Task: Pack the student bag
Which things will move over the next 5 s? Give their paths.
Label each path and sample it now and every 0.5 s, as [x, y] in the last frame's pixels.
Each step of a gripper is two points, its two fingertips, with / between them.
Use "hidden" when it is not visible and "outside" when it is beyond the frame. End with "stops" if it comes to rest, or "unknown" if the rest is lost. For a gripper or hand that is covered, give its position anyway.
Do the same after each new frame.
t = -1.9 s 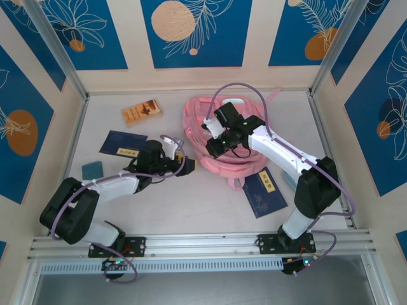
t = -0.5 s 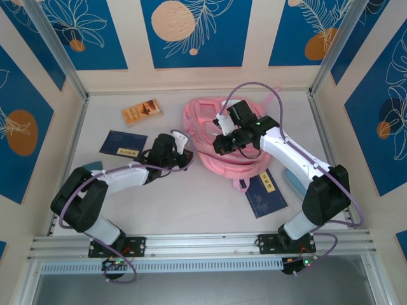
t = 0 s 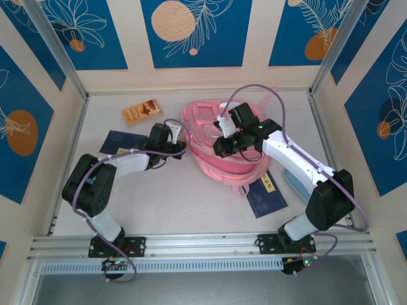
pink backpack: [226, 140] [224, 129] stops
navy notebook with yellow label: [123, 144] [123, 144] [123, 144] [131, 148] [152, 168] [156, 172] [157, 173] [159, 178] [162, 188] stops
robot's left gripper: [183, 146]/[184, 146] [146, 143]/[163, 141] [131, 146]/[149, 141] [137, 150]/[153, 144] [161, 174]/[176, 168] [154, 166]/[172, 160] [144, 168]/[150, 166] [145, 182]/[150, 180] [152, 199]/[155, 198] [160, 190]/[169, 187] [147, 178]/[161, 173]
robot's right gripper: [215, 150]/[215, 150] [197, 138]/[197, 138] [195, 143]/[210, 143] [204, 156]/[219, 157] [209, 159]/[225, 161] [202, 174]/[218, 175] [176, 181]/[182, 180] [173, 182]/[177, 181] [178, 186]/[180, 186] [181, 171]/[186, 171] [180, 183]/[194, 183]

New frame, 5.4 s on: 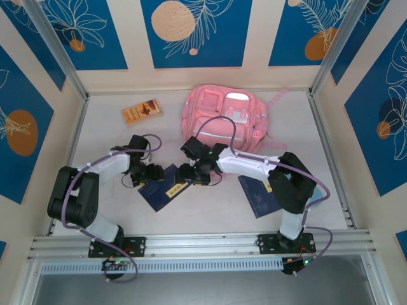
navy notebook with yellow label: [165, 187] [177, 193] [177, 192] [177, 192] [178, 192] [182, 191] [185, 184] [188, 158] [199, 137] [198, 129] [199, 125]
robot's left gripper: [146, 183]/[161, 179] [160, 194]/[168, 193] [163, 194]/[173, 192] [160, 191]/[173, 188] [162, 193]/[173, 191] [169, 190]/[177, 187] [178, 185]/[179, 185] [179, 160]/[180, 159] [191, 133]/[192, 133] [188, 129]/[189, 128] [183, 145]/[188, 133]
robot's right gripper: [180, 182]/[194, 183] [188, 186]/[202, 188] [193, 190]/[201, 191] [194, 191]/[199, 191] [194, 191]/[198, 192] [195, 191]/[200, 192] [195, 190]/[200, 191] [197, 156]/[212, 164] [202, 133]/[208, 144] [207, 130]/[207, 131] [209, 122]/[209, 124]

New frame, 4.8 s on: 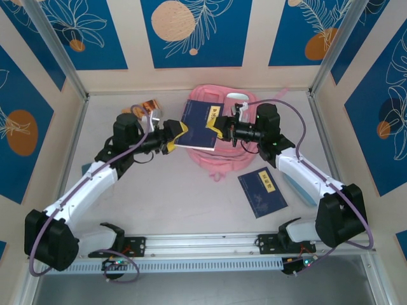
pink backpack: [225, 128] [225, 128] [225, 128] [225, 128] [225, 128] [225, 128] [225, 124] [216, 126] [207, 135] [203, 139] [204, 137]
navy notebook with yellow label: [199, 125] [198, 126] [181, 129] [164, 132] [149, 141] [156, 146] [157, 147] [162, 147] [180, 147] [195, 135] hidden
robot's left gripper: [181, 140]/[187, 129] [186, 137]/[188, 128] [183, 136]/[183, 135] [160, 135]/[161, 134] [145, 144]/[146, 143] [150, 147]/[152, 147] [151, 149]/[153, 149] [153, 149]/[154, 148] [171, 148]/[172, 147] [185, 135]/[186, 134] [193, 132]/[194, 131]
robot's right gripper: [208, 125]/[209, 126] [204, 126]/[204, 128] [205, 130]/[212, 143] [211, 150]/[225, 150] [204, 148]/[213, 141] [215, 148]/[221, 140] [216, 138]/[216, 138] [208, 112]/[209, 112] [201, 113]/[202, 113] [196, 115]/[196, 115] [198, 114]/[198, 114]

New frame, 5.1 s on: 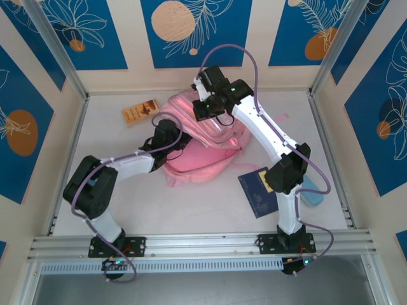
pink backpack: [204, 137] [209, 137] [211, 136] [211, 135] [211, 132] [213, 126] [214, 123] stops
navy notebook with yellow label: [263, 192] [263, 192] [263, 192] [263, 192] [263, 192] [263, 192] [263, 192] [252, 194] [236, 198] [229, 198] [224, 198]
robot's left gripper: [194, 130]/[195, 129] [196, 130]/[200, 122] [181, 142]/[188, 131] [156, 156]/[167, 144] [145, 158]/[165, 148] [149, 158]/[169, 150] [152, 160]/[172, 152] [154, 161]/[174, 152] [162, 169]/[181, 160] [190, 186]/[204, 180] [200, 196]/[208, 193]
robot's right gripper: [198, 113]/[198, 113] [203, 112]/[204, 112] [206, 113]/[206, 113] [200, 127]/[213, 126] [220, 151]/[234, 158] [221, 133]/[234, 139] [240, 158]/[262, 165] [240, 184]/[260, 194] [213, 184]/[233, 194] [232, 184]/[253, 188] [234, 198]/[249, 200]

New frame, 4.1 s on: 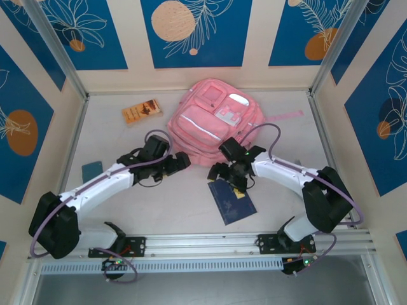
navy notebook with yellow label: [232, 199] [228, 198] [224, 198] [219, 197] [220, 183] [221, 169] [222, 156] [219, 144] [218, 135] [220, 129] [218, 125]
robot's left gripper: [168, 172]/[187, 163] [196, 190]/[207, 185] [200, 196]/[208, 193] [202, 198]/[207, 196] [202, 198]/[207, 197] [198, 193]/[207, 190] [187, 168]/[203, 158] [205, 153]/[211, 146] [208, 144]/[209, 143] [211, 136]/[212, 135] [205, 136]/[206, 134]
robot's right gripper: [213, 180]/[233, 188] [234, 187]/[253, 191] [232, 199]/[244, 201] [228, 200]/[236, 202] [229, 198]/[233, 198] [231, 189]/[231, 189] [234, 158]/[235, 158] [229, 140]/[229, 140] [235, 132]/[241, 147] [231, 122]/[232, 136] [226, 125]/[226, 126]

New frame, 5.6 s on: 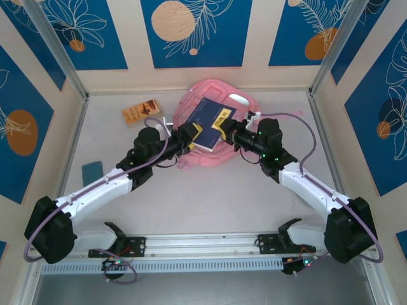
pink backpack: [214, 123] [214, 123] [214, 123] [214, 123] [214, 123] [212, 126] [209, 128] [202, 135] [197, 138] [200, 138] [209, 136]
navy notebook with yellow label: hidden hidden hidden hidden hidden hidden hidden hidden [194, 139] [199, 136] [206, 132]
navy notebook with yellow label: [208, 124] [206, 126] [187, 132] [168, 139] [148, 145] [154, 145] [161, 145] [171, 143] [183, 135] [194, 130] hidden
robot's left gripper: [199, 135]/[201, 129] [196, 134]/[197, 131] [182, 137]/[183, 135] [149, 140]/[150, 139] [142, 147]/[144, 146] [144, 151]/[145, 149] [150, 147]/[151, 145] [162, 146]/[163, 145] [180, 139]/[181, 138] [187, 131]/[192, 126] [173, 139]/[181, 129]
robot's right gripper: [217, 123]/[218, 125] [215, 125]/[216, 127] [210, 129]/[218, 140] [204, 142]/[217, 139] [198, 142]/[206, 134] [203, 136]/[203, 136] [204, 110]/[204, 110] [198, 115]/[198, 115] [198, 114]/[198, 113] [203, 113]/[203, 113] [207, 115]/[207, 115]

